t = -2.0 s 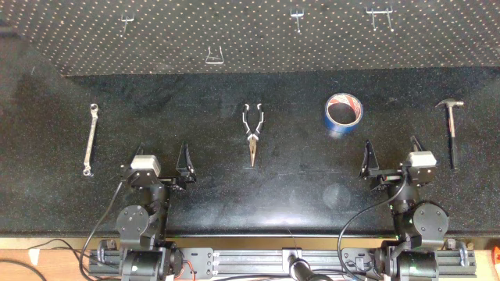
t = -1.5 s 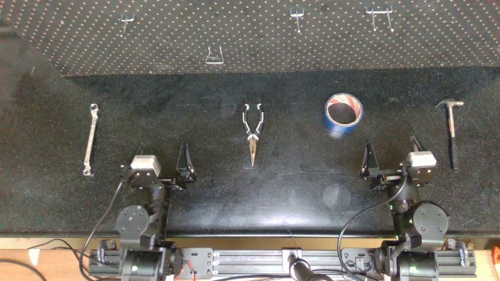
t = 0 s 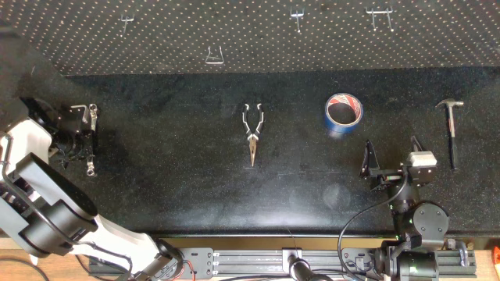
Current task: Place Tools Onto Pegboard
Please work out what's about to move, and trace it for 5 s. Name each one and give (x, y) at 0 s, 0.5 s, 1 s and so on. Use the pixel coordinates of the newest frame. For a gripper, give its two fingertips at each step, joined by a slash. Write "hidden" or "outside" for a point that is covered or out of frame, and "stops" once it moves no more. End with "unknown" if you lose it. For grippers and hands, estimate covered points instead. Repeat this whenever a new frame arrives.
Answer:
silver ring wrench: (92, 140) (105, 86) (129, 76) (130, 69) (136, 55) (141, 44) stops
left gripper: (88, 141)/(96, 141) (102, 93)/(110, 92) (126, 84)/(135, 82) (141, 90)/(154, 90) (179, 112)/(204, 117) (215, 128)/(249, 134) (237, 119)/(268, 118) (237, 120)/(269, 118) (238, 122)/(269, 120) (240, 121)/(266, 120) (242, 121)/(264, 119)

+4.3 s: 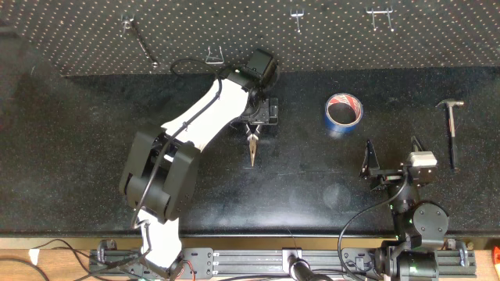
needle-nose pliers: (253, 133) (253, 133) (253, 133) (251, 130) (239, 119) (207, 43) (211, 38) (214, 46) (213, 51) (212, 55) (212, 55)
left gripper: (238, 122)/(268, 120) (241, 121)/(264, 119) (243, 121)/(263, 119) (241, 118)/(259, 117) (230, 105)/(248, 104) (198, 23)/(219, 23) (204, 19)/(223, 19) (205, 31)/(228, 31) (177, 62)/(211, 62) (152, 98)/(195, 99) (148, 139)/(193, 139)

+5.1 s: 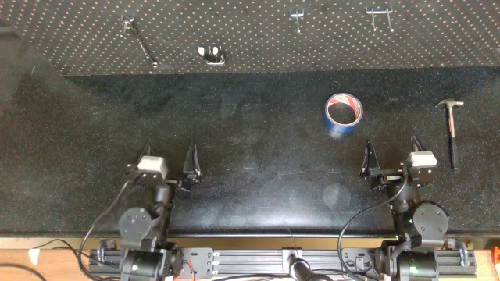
blue tape roll: (343, 113) (343, 113) (343, 113) (343, 113) (343, 113) (340, 107) (323, 74) (307, 42) (299, 29) stops
right gripper: (368, 139)/(412, 136) (368, 139)/(412, 136) (370, 139)/(414, 136) (353, 130)/(395, 127) (337, 122)/(376, 119) (321, 109)/(357, 106) (303, 78)/(341, 76) (285, 48)/(325, 47) (312, 59)/(350, 58) (369, 97)/(402, 97) (425, 136)/(454, 136)

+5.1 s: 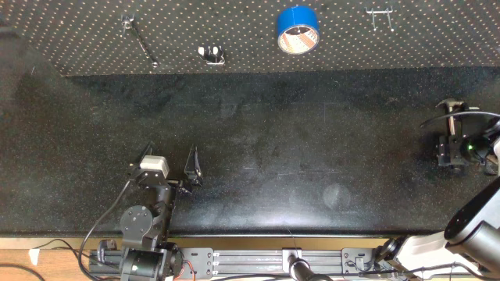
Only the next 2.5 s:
black-handled claw hammer: (452, 131) (441, 100) (413, 52) (383, 51) (377, 32) (377, 33)
right gripper: (437, 144)/(464, 144) (437, 112)/(446, 113) (408, 69)/(417, 69) (380, 69)/(388, 69) (359, 113)/(396, 108) (356, 142)/(398, 133)

